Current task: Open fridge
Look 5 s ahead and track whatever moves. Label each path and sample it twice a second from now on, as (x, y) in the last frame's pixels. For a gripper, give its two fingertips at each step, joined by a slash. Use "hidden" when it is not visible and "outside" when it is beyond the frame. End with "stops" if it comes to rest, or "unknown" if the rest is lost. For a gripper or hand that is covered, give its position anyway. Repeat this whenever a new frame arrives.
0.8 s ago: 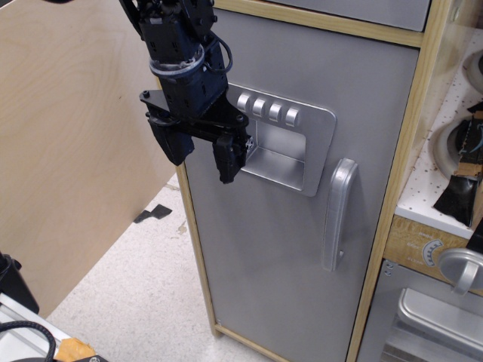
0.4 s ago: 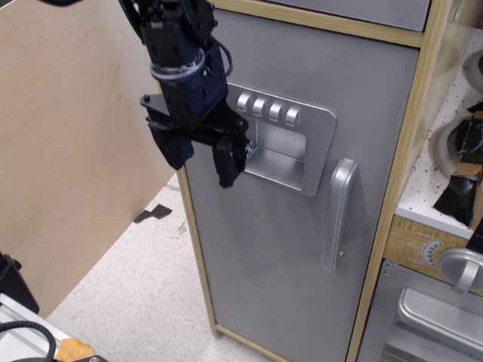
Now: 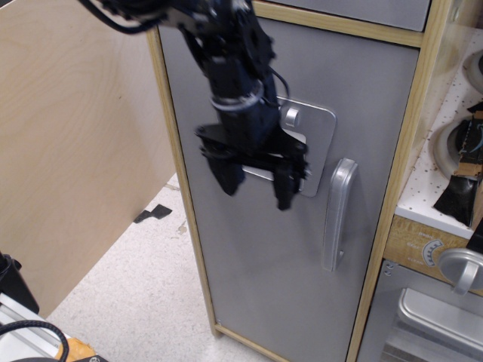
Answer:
gray fridge door: (282, 179) (282, 179) (282, 179) (282, 179) (282, 179) (275, 187) (267, 192) (261, 196) (263, 194) (262, 195) (252, 199)
black robot gripper: (230, 194)/(284, 209) (257, 194)/(306, 209) (284, 195)/(327, 209) (312, 198)/(345, 210) (321, 201)/(344, 209) (307, 227)/(334, 236) (312, 264)/(360, 280) (325, 284)/(390, 307) (371, 242)/(431, 272) (365, 202)/(417, 234) (341, 207)/(394, 236)

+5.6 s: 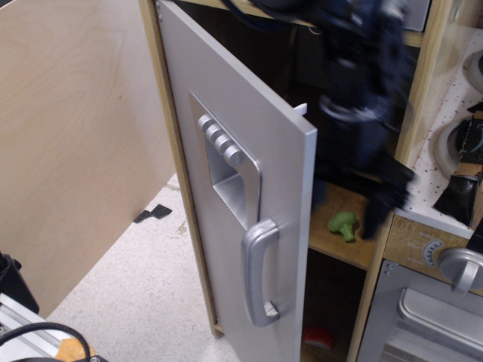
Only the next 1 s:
gray fridge door: (239, 204) (202, 212) (180, 217)
black robot gripper: (312, 213)/(367, 238) (238, 178)/(283, 201) (193, 157)/(232, 179)

